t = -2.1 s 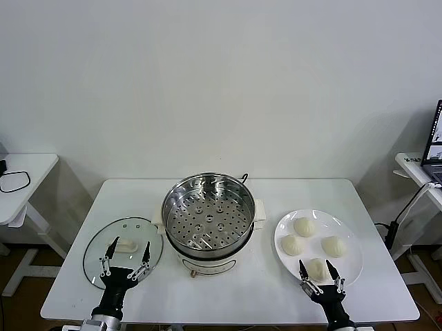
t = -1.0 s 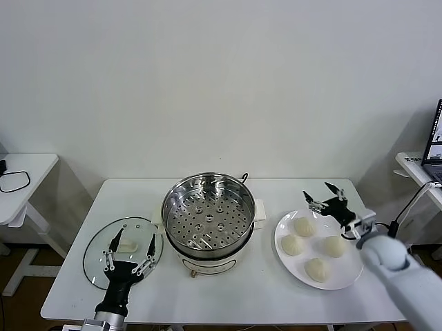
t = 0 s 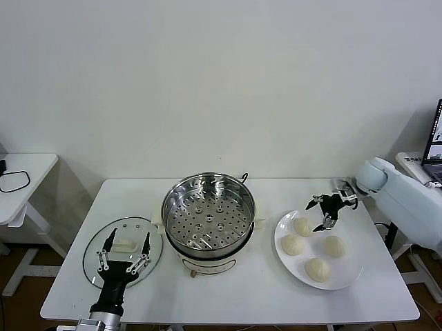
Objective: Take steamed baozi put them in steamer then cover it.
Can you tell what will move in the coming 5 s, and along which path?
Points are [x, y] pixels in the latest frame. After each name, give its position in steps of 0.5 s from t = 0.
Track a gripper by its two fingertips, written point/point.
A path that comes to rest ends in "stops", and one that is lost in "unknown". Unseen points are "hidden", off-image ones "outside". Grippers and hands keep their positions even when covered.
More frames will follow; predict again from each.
white baozi: [305, 226] [305, 226] [305, 226] [303, 225] [285, 192] [241, 176] [215, 191] [207, 199] stops
robot's right gripper: [309, 210]/[317, 232] [306, 214]/[315, 236] [304, 218]/[313, 236] [304, 210]/[313, 226] [267, 169]/[282, 182] [221, 175]/[241, 182] [202, 192]/[222, 195] [196, 197]/[220, 199] [212, 178]/[236, 187] [275, 182]/[291, 204] [293, 220]/[304, 243]

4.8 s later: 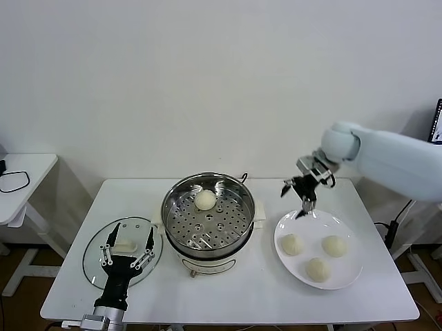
white baozi: [292, 245] [292, 245] [292, 244] [292, 241] [295, 234] [274, 190] [222, 196] [198, 209] [184, 219] stops
robot's right gripper: [289, 208]/[302, 231] [293, 229]/[303, 252] [289, 232]/[298, 254] [290, 236]/[297, 255] [293, 217]/[302, 235] [258, 179]/[269, 197] [211, 193]/[221, 211] [189, 205]/[198, 223] [181, 210]/[191, 231] [189, 200]/[201, 223] [261, 181]/[276, 204]

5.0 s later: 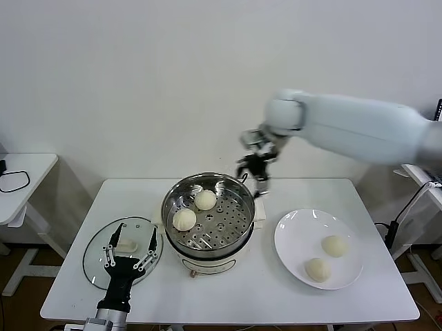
white baozi: [318, 269] [318, 269] [317, 269] [317, 269] [317, 264] [301, 222] [254, 194] [224, 222] [215, 237] [211, 239] [211, 239]
robot's right gripper: [261, 181]/[276, 204] [310, 225]/[327, 248] [313, 250]/[330, 273] [313, 258]/[330, 282] [313, 257]/[326, 276] [297, 202]/[313, 219] [236, 188]/[258, 197] [210, 228]/[233, 226] [205, 244]/[227, 238] [201, 232]/[229, 226] [262, 178]/[285, 195]

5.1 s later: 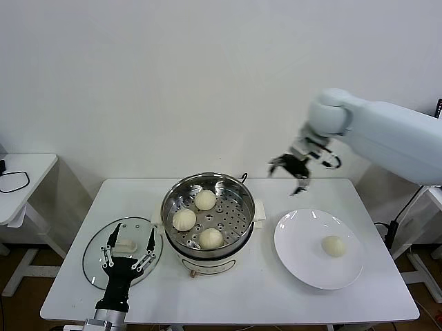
white baozi: [334, 246] [334, 246] [334, 246] [333, 246] [331, 236] [320, 209] [269, 186] [238, 199] [234, 207] [235, 210] [236, 214]
robot's left gripper: [118, 223]/[153, 228] [117, 224]/[152, 228] [111, 223]/[146, 227] [110, 224]/[145, 228] [109, 223]/[144, 227] [113, 220]/[148, 225] [113, 220]/[148, 224] [110, 220]/[146, 223] [108, 220]/[144, 224] stops
robot's right gripper: [281, 178]/[301, 198] [331, 215]/[344, 239] [334, 230]/[345, 254] [331, 233]/[341, 256] [333, 235]/[340, 252] [316, 199]/[325, 215] [260, 177]/[271, 194] [234, 192]/[245, 208] [232, 200]/[242, 215] [233, 203]/[244, 220] [229, 196]/[243, 217]

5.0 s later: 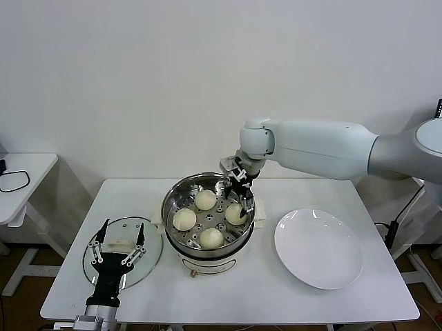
glass lid with white handle: [123, 253] [123, 253] [123, 253] [123, 253] [123, 253] [123, 253] [114, 243] [102, 230] [91, 218] [128, 210] [177, 203]
robot's left gripper: [106, 219]/[142, 223] [104, 213]/[140, 217] [102, 207]/[135, 216] [111, 224]/[128, 239] [115, 239]/[125, 254] [113, 230]/[121, 244] [117, 221]/[123, 234] [118, 225]/[121, 230] [94, 206]/[95, 208] [98, 162]/[100, 164] [170, 165]/[172, 168]
robot's right gripper: [229, 196]/[243, 217] [207, 151]/[211, 179] [267, 106]/[242, 124] [323, 162]/[296, 165] [324, 185]/[297, 186] [324, 195]/[298, 196] [326, 196]/[299, 196] [326, 194]/[299, 195] [325, 193]/[297, 193] [327, 191]/[299, 191] [330, 195]/[302, 195]

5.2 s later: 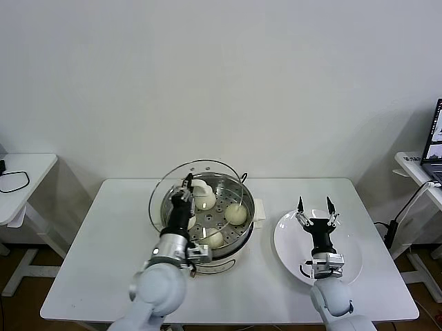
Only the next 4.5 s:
glass lid with white handle: [196, 200] [206, 204] [207, 208] stops
robot's left gripper: [188, 171]/[189, 174] [203, 177]/[204, 180] [206, 179]/[207, 182] [207, 181]/[207, 184] [207, 183]/[208, 186] [207, 181]/[208, 191] [200, 182]/[205, 203] [160, 170]/[182, 189] [130, 176]/[161, 186] [116, 189]/[148, 194]
robot's right gripper: [330, 198]/[302, 197] [331, 202]/[303, 201] [332, 203]/[305, 202] [333, 202]/[305, 201] [334, 201]/[306, 200] [334, 200]/[307, 199] [333, 197]/[305, 196] [329, 205]/[302, 204] [321, 215]/[296, 214] [318, 224]/[293, 222]

